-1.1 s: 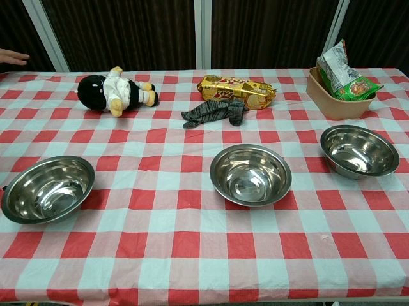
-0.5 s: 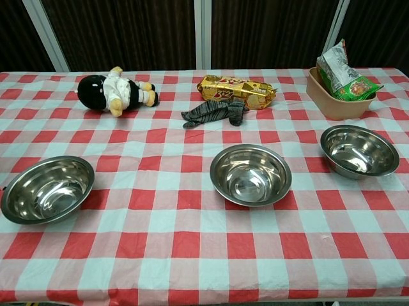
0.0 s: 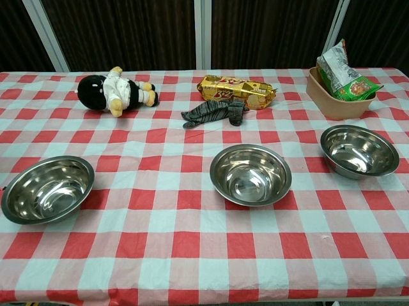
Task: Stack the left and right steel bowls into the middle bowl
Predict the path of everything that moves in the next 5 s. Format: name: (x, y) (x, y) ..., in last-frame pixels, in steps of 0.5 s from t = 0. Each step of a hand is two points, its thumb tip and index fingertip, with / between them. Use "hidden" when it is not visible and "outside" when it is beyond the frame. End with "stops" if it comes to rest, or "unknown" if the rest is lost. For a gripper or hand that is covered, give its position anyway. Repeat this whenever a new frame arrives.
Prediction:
steel bowl: (360, 152) (360, 152) (360, 152) (360, 152) (359, 149) (340, 143) (294, 140) (258, 159) (248, 174) stops
right robot hand: outside outside (391, 188)/(362, 152) (367, 183)/(351, 162) (362, 175)/(358, 164) (349, 167)/(346, 158) (307, 170)/(304, 160) (295, 178)/(276, 152) (318, 170)/(270, 113) outside outside

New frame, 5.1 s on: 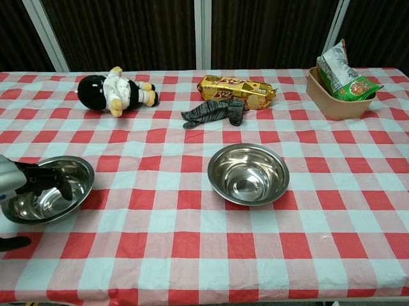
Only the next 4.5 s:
steel bowl: (48, 190) (48, 190) (48, 190) (54, 190) (58, 181) (140, 146) (200, 139) (231, 144) (246, 155) (249, 166)
left robot hand: (29, 241)/(70, 199) (23, 237)/(48, 210) (33, 229)/(42, 215) (44, 224)/(39, 216) (49, 216)/(45, 209) (127, 181)/(123, 173) (185, 176)/(184, 168) (216, 183)/(216, 173) (230, 190)/(238, 175) (235, 194)/(252, 172)

